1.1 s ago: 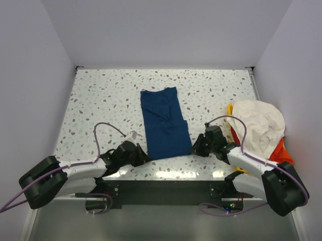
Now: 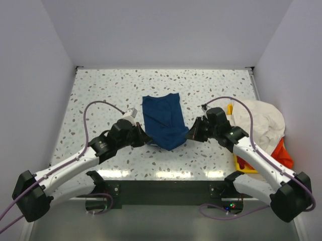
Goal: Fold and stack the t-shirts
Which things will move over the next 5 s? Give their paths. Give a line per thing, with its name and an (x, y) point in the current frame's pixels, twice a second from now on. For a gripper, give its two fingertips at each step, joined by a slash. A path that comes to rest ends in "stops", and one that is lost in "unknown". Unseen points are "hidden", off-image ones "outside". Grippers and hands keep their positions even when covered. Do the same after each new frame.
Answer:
blue t-shirt with cartoon print: (164, 122) (162, 111) (161, 105) stops
robot's left gripper: (151, 139)/(151, 139) (146, 97)/(146, 97) (134, 91)/(139, 87) (145, 92)/(152, 89) (142, 101)/(149, 100) (141, 88)/(145, 87) (142, 92)/(146, 91) (145, 92)/(146, 92) (143, 91)/(143, 91) (141, 89)/(141, 88) (133, 87)/(138, 85)
robot's right gripper: (185, 137)/(185, 137) (173, 97)/(173, 97) (175, 82)/(182, 88) (168, 91)/(179, 93) (173, 100)/(182, 101) (172, 93)/(180, 94) (171, 89)/(177, 90) (173, 90)/(175, 90) (175, 91)/(175, 91) (178, 88)/(179, 88) (181, 90)/(185, 90)

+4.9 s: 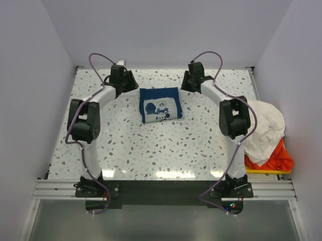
blue t-shirt with cartoon print: (160, 105) (160, 105) (160, 105) (160, 105) (147, 99) (123, 91) (108, 85) (99, 82) (96, 80) stops
robot's left gripper: (133, 87)/(138, 86) (140, 96)/(146, 95) (137, 102)/(146, 100) (141, 103)/(146, 102) (137, 99)/(137, 99) (104, 87)/(104, 87) (91, 80)/(91, 80) (83, 77)/(83, 77) (82, 73)/(82, 73) (67, 70)/(82, 67) (110, 76)/(126, 73)
robot's right gripper: (181, 88)/(185, 89) (174, 105)/(177, 106) (178, 108)/(180, 109) (178, 103)/(182, 104) (182, 107)/(186, 108) (183, 116)/(188, 117) (184, 120)/(189, 121) (183, 121)/(187, 121) (182, 120)/(187, 121) (183, 120)/(188, 121) (184, 113)/(190, 114)

